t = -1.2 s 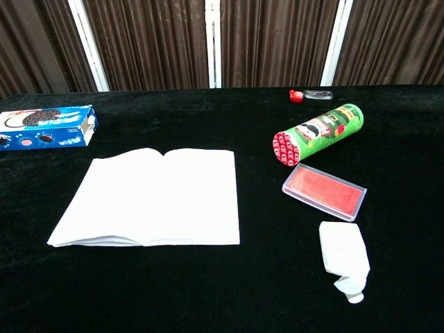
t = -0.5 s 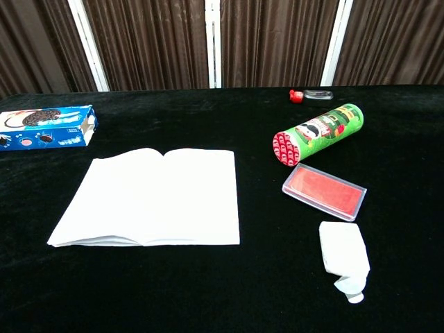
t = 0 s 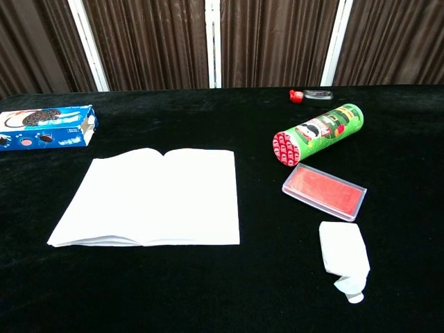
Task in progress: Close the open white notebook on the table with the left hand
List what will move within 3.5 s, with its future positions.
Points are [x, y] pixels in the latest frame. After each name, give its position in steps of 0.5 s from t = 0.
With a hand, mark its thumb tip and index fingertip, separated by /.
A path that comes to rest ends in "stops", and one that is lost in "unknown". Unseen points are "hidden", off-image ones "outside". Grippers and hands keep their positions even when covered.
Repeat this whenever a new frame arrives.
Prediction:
white notebook: [155, 196] [155, 196] [155, 196] [155, 195] [157, 188] [162, 180] [196, 185] [196, 195]
left robot hand: outside [44, 248]/[87, 167] [72, 253]/[112, 179] [83, 245]/[119, 178] [88, 216]/[124, 157] [99, 188]/[137, 124] [148, 153]/[181, 89] [84, 181]/[120, 102]

